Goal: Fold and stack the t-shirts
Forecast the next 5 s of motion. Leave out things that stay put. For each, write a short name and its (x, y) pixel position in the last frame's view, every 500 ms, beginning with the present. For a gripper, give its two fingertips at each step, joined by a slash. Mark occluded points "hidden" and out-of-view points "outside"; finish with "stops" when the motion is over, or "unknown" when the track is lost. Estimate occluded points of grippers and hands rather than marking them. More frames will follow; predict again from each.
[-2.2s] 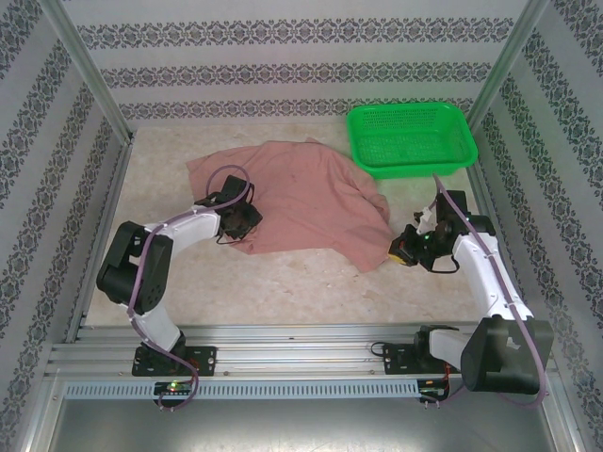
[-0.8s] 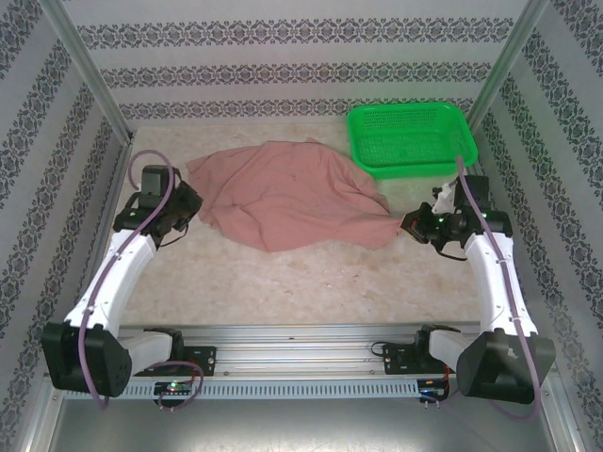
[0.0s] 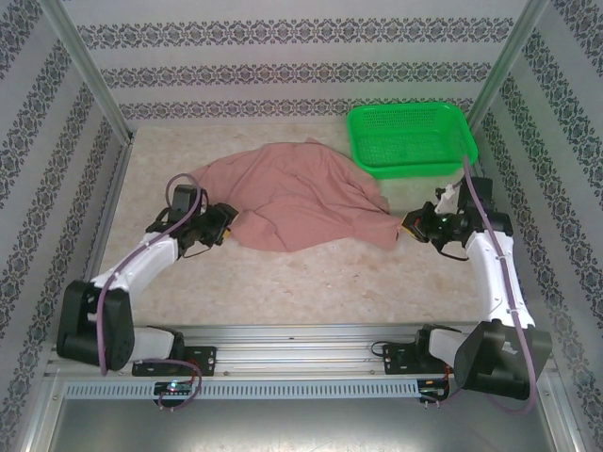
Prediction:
pink t-shirt: (293, 196) (295, 198) (296, 198) (296, 198) (296, 198) (296, 198) (296, 198) (296, 197) (296, 195) (296, 184) (291, 145)
robot's left gripper: (230, 229)/(236, 216) (239, 225)/(245, 214) (239, 223)/(244, 215) (243, 221)/(243, 220) (238, 211)/(239, 209) (238, 223)/(244, 214) (239, 220)/(243, 215) (237, 216)/(238, 216) (230, 198)/(231, 197) (201, 182)/(202, 182) (138, 76)/(138, 76)
robot's right gripper: (402, 225)/(402, 225) (407, 245)/(407, 245) (410, 253)/(411, 254) (412, 254)/(412, 254) (412, 254)/(412, 254) (412, 253)/(412, 254) (412, 253)/(413, 253) (412, 252)/(412, 252) (412, 250)/(412, 250) (413, 212)/(414, 212) (446, 83)/(446, 84)

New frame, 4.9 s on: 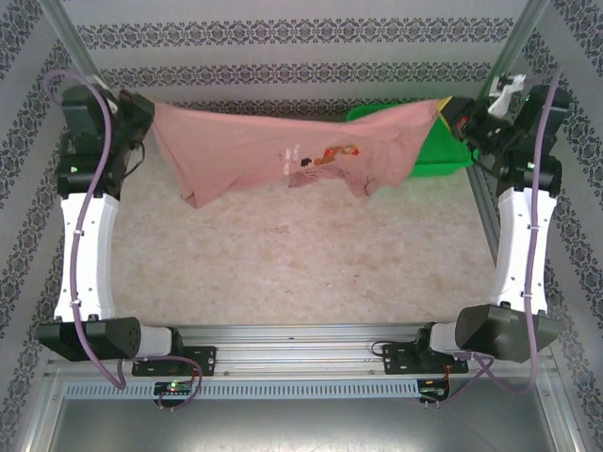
pink t-shirt: (292, 151) (287, 121) (294, 124) (289, 158) (285, 191) (280, 219) (276, 228) (273, 236) (272, 232) (271, 227) (270, 225)
robot's left gripper: (147, 104)/(147, 103) (118, 24)/(118, 23) (137, 21)/(137, 21) (95, 2)/(95, 2) (135, 126)/(136, 126) (162, 254)/(163, 254) (144, 274)/(145, 274) (139, 278)/(140, 278) (141, 285)/(141, 284) (139, 282)/(139, 281) (141, 279)/(141, 278)
robot's right gripper: (439, 107)/(439, 107) (445, 18)/(445, 19) outside outside (406, 154)/(406, 154) (396, 251)/(397, 251) (396, 279)/(396, 280) (379, 282)/(379, 282) (363, 245)/(363, 245) (364, 219)/(364, 219) (352, 194)/(352, 194)

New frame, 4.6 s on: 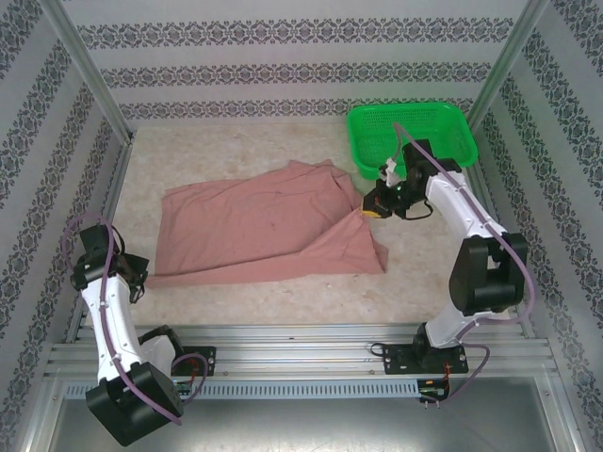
robot's left gripper: (139, 279)/(139, 279) (141, 278)/(141, 278) (145, 271)/(145, 271) (146, 264)/(146, 263) (147, 254)/(148, 254) (152, 250)/(153, 250) (146, 246)/(159, 225) (191, 222)/(209, 204) (201, 257)/(219, 240) (195, 277)/(212, 259) (191, 278)/(206, 259)
robot's right gripper: (362, 211)/(363, 211) (348, 194)/(349, 194) (347, 195)/(348, 195) (349, 193)/(349, 193) (351, 190)/(351, 190) (354, 190)/(354, 190) (353, 189)/(353, 189) (348, 179)/(348, 180) (339, 177)/(343, 179) (364, 194)/(381, 205) (371, 227)/(386, 237)

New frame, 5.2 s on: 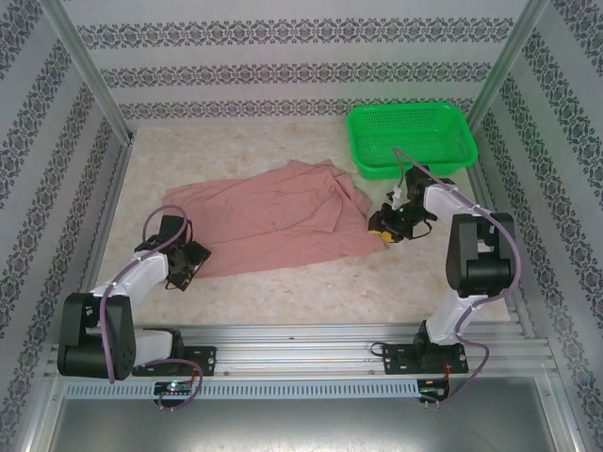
robot's left gripper: (188, 278)/(203, 258) (180, 279)/(192, 257) (180, 276)/(194, 255) (190, 213)/(212, 194) (176, 195)/(205, 181) (168, 199)/(200, 187) (169, 204)/(201, 192) (174, 219)/(206, 207) (178, 231)/(208, 219) (181, 247)/(211, 233) (177, 262)/(206, 244)
robot's right gripper: (370, 232)/(378, 237) (384, 241)/(385, 241) (384, 258)/(399, 267) (333, 234)/(353, 237) (325, 251)/(344, 255) (325, 252)/(337, 255) (327, 244)/(327, 244) (317, 225)/(317, 225) (313, 219)/(314, 220) (305, 214)/(309, 215) (298, 209)/(312, 213)

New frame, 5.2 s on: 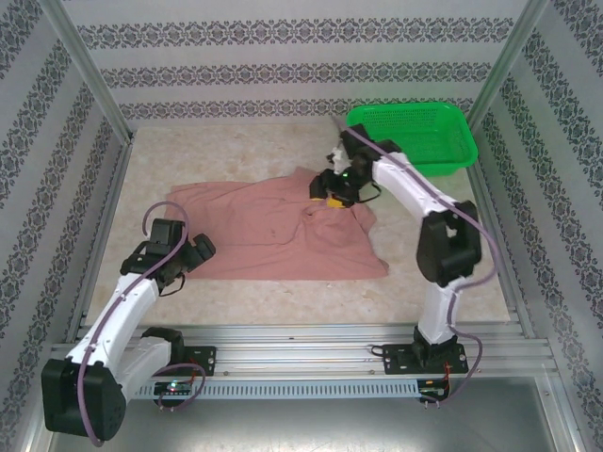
pink t-shirt: (271, 229) (271, 229) (287, 236) stops
robot's left gripper: (178, 267)/(207, 248) (186, 260)/(213, 241) (167, 294)/(191, 268) (175, 220)/(202, 200) (168, 193)/(201, 182) (164, 196)/(198, 187) (168, 204)/(202, 196) (256, 213)/(282, 215) (320, 216)/(335, 217) (317, 223)/(330, 224) (323, 224)/(324, 224)
robot's right gripper: (312, 199)/(328, 205) (345, 248)/(356, 255) (360, 260)/(374, 267) (322, 211)/(337, 217) (315, 220)/(328, 222) (321, 219)/(322, 218) (311, 213)/(318, 213) (356, 205)/(377, 211) (358, 211)/(375, 220) (355, 218)/(371, 226) (351, 219)/(366, 227)

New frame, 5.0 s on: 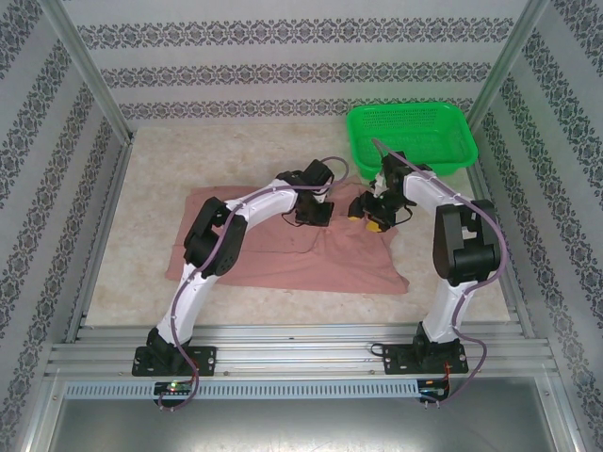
robot's left gripper: (323, 224)/(324, 224) (317, 220)/(318, 220) (295, 200)/(317, 199) (181, 197)/(208, 179) (168, 218)/(188, 198) (166, 206)/(185, 188) (166, 190)/(184, 176) (171, 189)/(188, 176) (190, 190)/(197, 185) (183, 180)/(184, 180) (176, 193)/(190, 182)
robot's right gripper: (351, 219)/(366, 227) (351, 219)/(365, 228) (361, 204)/(379, 214) (409, 209)/(434, 228) (396, 211)/(413, 229) (391, 204)/(408, 221) (373, 195)/(392, 204) (367, 196)/(386, 202) (373, 199)/(376, 200) (381, 190)/(382, 190) (388, 194)/(388, 194)

